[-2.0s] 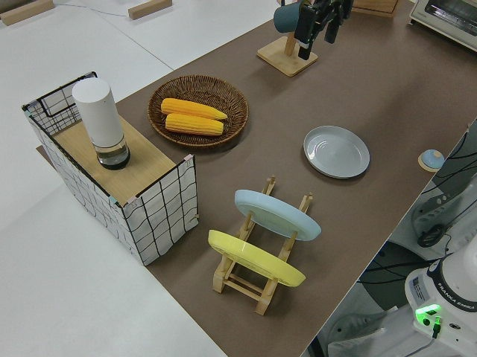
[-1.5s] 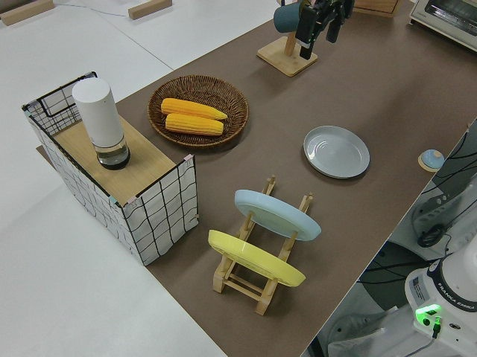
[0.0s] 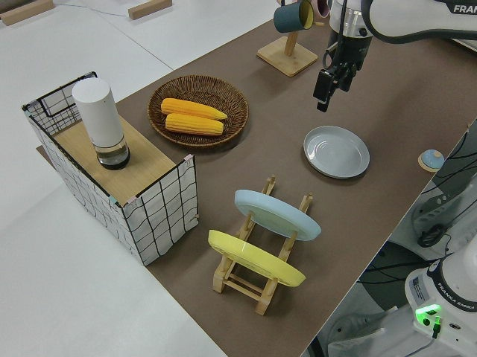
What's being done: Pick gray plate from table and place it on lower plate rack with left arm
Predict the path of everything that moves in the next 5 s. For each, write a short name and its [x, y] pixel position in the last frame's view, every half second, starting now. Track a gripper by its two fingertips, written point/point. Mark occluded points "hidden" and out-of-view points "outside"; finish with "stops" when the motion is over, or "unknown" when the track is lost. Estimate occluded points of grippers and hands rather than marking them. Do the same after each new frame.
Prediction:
gray plate: [336, 152] [336, 152] [336, 152] [336, 152] [336, 152] [336, 152] [336, 152] [335, 152] [334, 152] [335, 141] [337, 126]
robot gripper: [322, 109]/[344, 89] [317, 132]/[340, 112] [313, 153]/[335, 132] [311, 164]/[333, 142] [310, 174]/[331, 152] [310, 179]/[330, 155] [311, 179]/[330, 156] [313, 176]/[327, 159] [316, 172]/[322, 163] [318, 157]/[322, 152] [320, 140]/[324, 134]

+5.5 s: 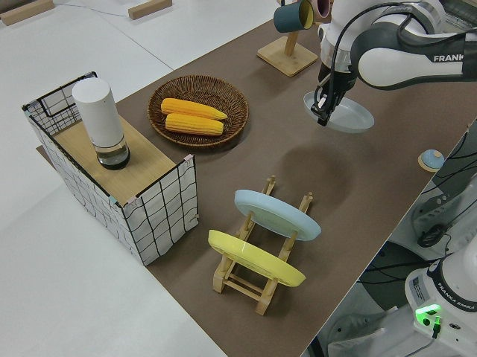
gray plate: [338, 112] [337, 110] [328, 120] [315, 136] [303, 151] [298, 164] [296, 171] [295, 177] [294, 182] stops
robot gripper: [322, 123]/[326, 118] [320, 116]/[324, 112] [312, 118]/[316, 114] [301, 124]/[305, 120] [291, 132]/[296, 129] [288, 146]/[292, 143] [285, 149]/[292, 150] [283, 151]/[292, 157] [281, 152]/[292, 161] [286, 143]/[301, 149] [299, 119]/[319, 110]

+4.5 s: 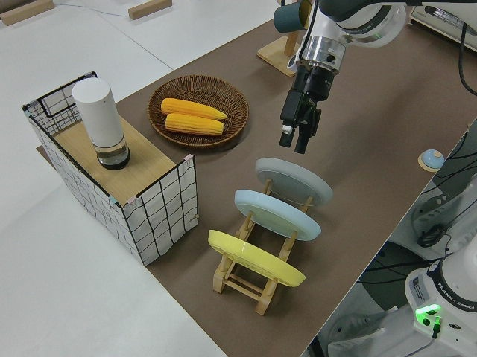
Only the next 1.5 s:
robot gripper: [285, 145]/[300, 152] [298, 120]/[318, 113] [302, 95]/[324, 82] [304, 70]/[328, 53]

